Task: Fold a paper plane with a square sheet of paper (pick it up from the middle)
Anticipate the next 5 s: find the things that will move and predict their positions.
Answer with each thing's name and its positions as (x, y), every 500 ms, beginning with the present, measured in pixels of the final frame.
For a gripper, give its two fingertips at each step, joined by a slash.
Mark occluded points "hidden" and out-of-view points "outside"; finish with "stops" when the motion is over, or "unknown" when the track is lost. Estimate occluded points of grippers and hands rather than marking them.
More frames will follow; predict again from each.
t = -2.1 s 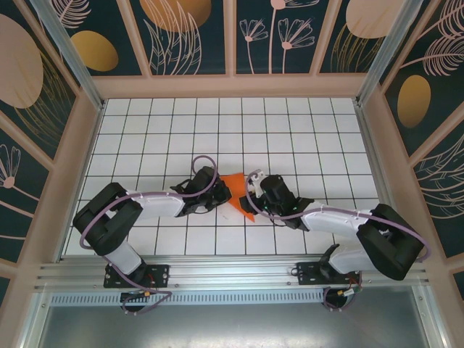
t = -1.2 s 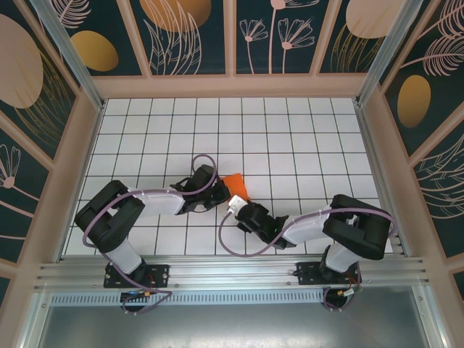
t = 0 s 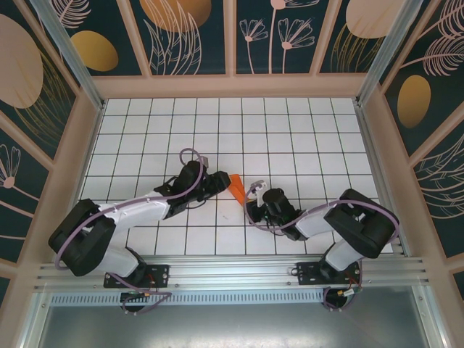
robot's left gripper: (218, 185)/(229, 179) (230, 190)/(237, 186) (238, 189)/(246, 185) (238, 191)/(246, 187) (240, 189)/(247, 186) (238, 181)/(248, 177) (241, 181)/(249, 177) (243, 184)/(251, 181) (247, 190)/(253, 188) (250, 189)/(256, 186) (250, 188)/(257, 186)
robot's right gripper: (244, 204)/(244, 204) (247, 205)/(247, 205) (247, 205)/(247, 205) (245, 206)/(249, 206) (248, 207)/(250, 207) (253, 208)/(253, 208) stops

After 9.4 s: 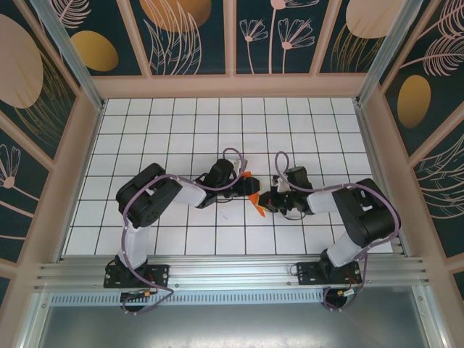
orange folded paper: (252, 190) (248, 186) (244, 183) (244, 183) (244, 183) (244, 183) (244, 183) stops
robot's left gripper: (253, 188)/(260, 186) (251, 186)/(258, 185) (246, 180)/(252, 179) (245, 180)/(252, 179) (245, 180)/(252, 179) (246, 179)/(253, 178) (244, 173)/(251, 173) (242, 169)/(249, 170) (238, 163)/(244, 163) (232, 142)/(238, 142) (236, 174)/(240, 174)
robot's right gripper: (256, 203)/(257, 203) (256, 205)/(256, 205) (257, 204)/(257, 204) (249, 195)/(249, 195) (248, 201)/(248, 201) stops

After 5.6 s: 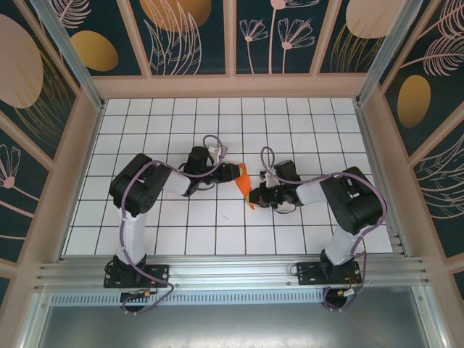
robot's left gripper: (237, 172)/(242, 171) (237, 167)/(243, 166) (229, 158)/(235, 157) (220, 154)/(227, 152) (221, 178)/(229, 176) (222, 178)/(230, 175) (221, 177)/(229, 174) (209, 170)/(218, 167) (202, 168)/(212, 164) (204, 171)/(213, 167) (205, 173)/(215, 169)
robot's right gripper: (248, 203)/(248, 203) (248, 203)/(248, 203) (248, 203)/(248, 203) (249, 198)/(252, 199) (257, 185)/(263, 187) (249, 188)/(255, 190) (239, 190)/(244, 190) (237, 192)/(239, 192) (249, 185)/(249, 185) (247, 186)/(251, 186) (246, 185)/(253, 185)

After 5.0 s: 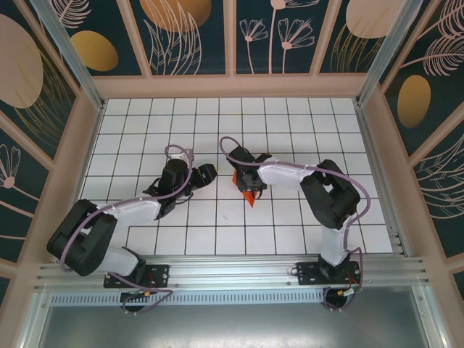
robot's left gripper: (205, 173)/(215, 169) (206, 175)/(216, 172) (208, 175)/(218, 172) (209, 176)/(219, 172) (209, 173)/(218, 170) (190, 161)/(202, 157) (143, 165)/(169, 159) (120, 175)/(146, 165) (117, 175)/(143, 165) (120, 172)/(147, 166) (120, 163)/(146, 158)
robot's right gripper: (246, 185)/(253, 185) (247, 186)/(256, 185) (246, 181)/(257, 180) (247, 187)/(258, 186) (244, 182)/(259, 181) (259, 148)/(278, 150) (323, 159)/(346, 169) (324, 164)/(345, 173) (318, 155)/(338, 160) (313, 157)/(338, 161) (313, 156)/(338, 160)

